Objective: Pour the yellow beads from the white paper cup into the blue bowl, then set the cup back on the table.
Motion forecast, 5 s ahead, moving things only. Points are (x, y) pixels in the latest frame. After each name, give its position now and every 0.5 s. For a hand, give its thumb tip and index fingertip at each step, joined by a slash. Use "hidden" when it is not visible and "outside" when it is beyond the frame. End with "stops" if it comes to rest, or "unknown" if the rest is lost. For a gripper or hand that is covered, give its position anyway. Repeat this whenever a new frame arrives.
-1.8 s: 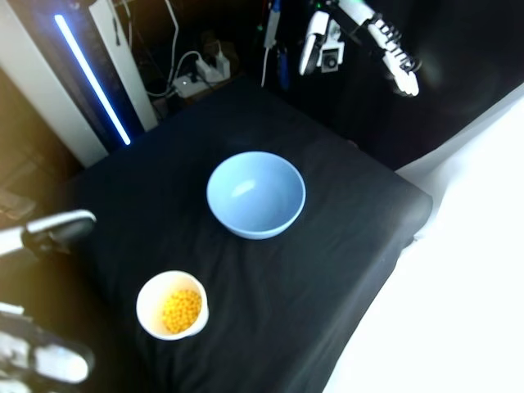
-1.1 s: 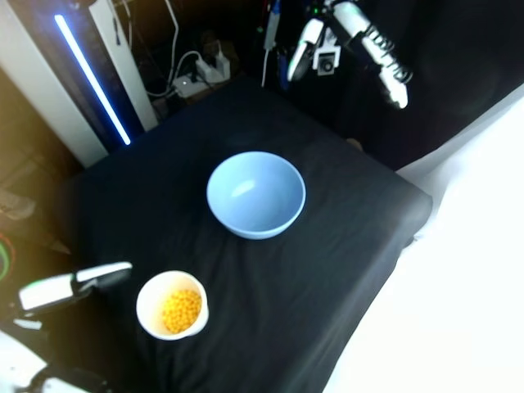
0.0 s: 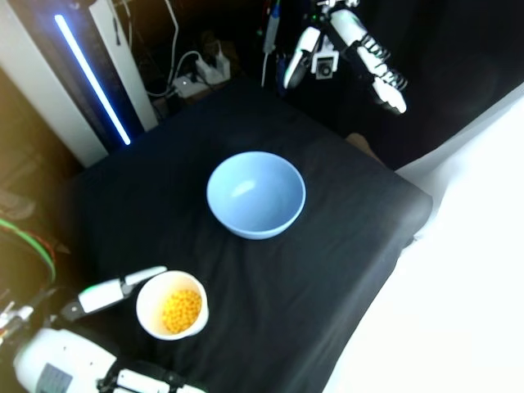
white paper cup: (173, 305) (173, 305) (172, 304) (194, 294) (196, 287) (198, 268) (199, 254) (206, 245) (221, 232) (230, 221) (235, 216)
yellow beads: (181, 310) (181, 310) (180, 309) (193, 299) (196, 296) (197, 280) (198, 270) hidden hidden hidden hidden
left robot hand: (165, 271)/(203, 391) (178, 253)/(225, 348) (182, 264)/(218, 337) (190, 256)/(230, 330) (192, 259)/(224, 314) (188, 239)/(229, 294) (186, 223)/(233, 277) (189, 213)/(240, 263) (203, 203)/(256, 247) (213, 199)/(263, 237) (219, 196)/(267, 230)
right robot hand: (287, 87)/(392, 110) (286, 89)/(389, 114) (284, 88)/(388, 115) (282, 88)/(387, 114) (282, 90)/(385, 116) (283, 91)/(382, 117) (283, 92)/(379, 118) (282, 92)/(377, 120) stops

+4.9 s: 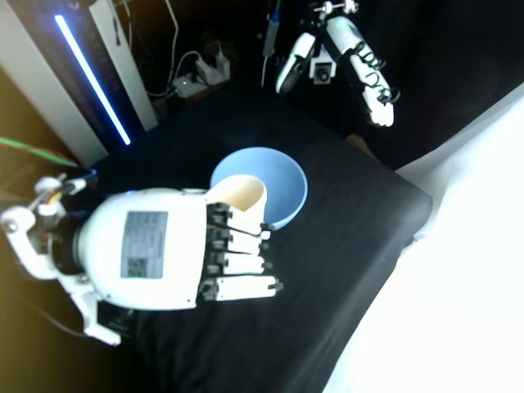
white paper cup: (235, 214) (235, 222) (235, 229) (237, 236) (248, 236) (256, 231) (261, 228) (261, 225) (259, 227) (260, 228) (264, 220)
left robot hand: (219, 195)/(267, 231) (219, 203)/(269, 227) (220, 211)/(271, 223) (221, 221)/(274, 219) (222, 231)/(281, 213) (227, 229)/(288, 208) (231, 227)/(293, 205) (229, 227)/(292, 204) (228, 230)/(288, 205) (230, 233)/(288, 208) (234, 226)/(292, 202)
right robot hand: (279, 92)/(375, 122) (278, 94)/(373, 124) (277, 97)/(371, 127) (275, 100)/(368, 129) (270, 104)/(359, 132) (265, 107)/(349, 137) (266, 107)/(347, 140) (263, 108)/(344, 141) (258, 110)/(337, 144) (253, 111)/(330, 146) (251, 113)/(327, 149)

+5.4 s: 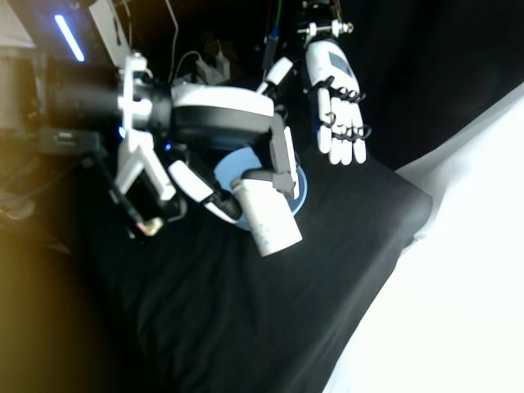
white paper cup: (267, 214) (271, 209) (271, 205) (271, 201) (270, 201) (264, 215) (261, 221) (261, 224) (264, 225) (268, 224) (272, 221)
left robot hand: (238, 219)/(294, 196) (242, 213)/(297, 190) (242, 209)/(296, 186) (243, 206)/(295, 183) (242, 207)/(293, 184) (236, 220)/(288, 198) (234, 227)/(286, 203) (233, 231)/(287, 206) (235, 232)/(290, 206) (238, 232)/(295, 205) (242, 231)/(300, 203)
right robot hand: (248, 115)/(324, 151) (246, 116)/(321, 155) (246, 116)/(321, 155) (246, 116)/(321, 155) (246, 116)/(321, 155) (245, 117)/(320, 157) (244, 119)/(318, 159) (243, 120)/(317, 160) stops

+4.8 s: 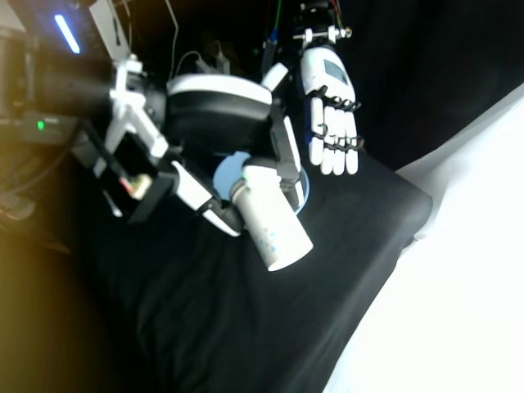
white paper cup: (271, 222) (274, 220) (277, 216) (276, 212) (256, 238) (226, 275) (192, 294) (156, 334) (179, 314) (189, 303) (193, 299)
left robot hand: (241, 231)/(299, 204) (243, 230)/(303, 201) (245, 226)/(306, 196) (243, 222)/(307, 192) (216, 239)/(297, 215) (177, 258)/(271, 262) (155, 265)/(220, 317) (135, 297)/(183, 381) (157, 286)/(200, 350) (169, 280)/(210, 334) (174, 279)/(215, 328)
right robot hand: (242, 122)/(316, 163) (240, 123)/(314, 165) (239, 123)/(313, 165) (237, 125)/(311, 168) (234, 126)/(308, 170) (230, 126)/(301, 175) (231, 128)/(302, 176) (228, 130)/(297, 179) stops

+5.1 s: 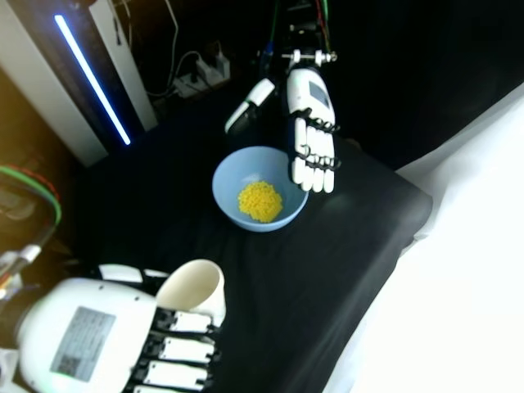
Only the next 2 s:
white paper cup: (193, 298) (198, 296) (205, 301) stops
left robot hand: (175, 279)/(216, 327) (171, 276)/(244, 326) (166, 263)/(261, 321) (157, 253)/(250, 314) (134, 224)/(219, 295)
right robot hand: (228, 132)/(298, 182) (230, 133)/(300, 182) (231, 133)/(299, 181) (236, 132)/(308, 178) (251, 124)/(332, 164)

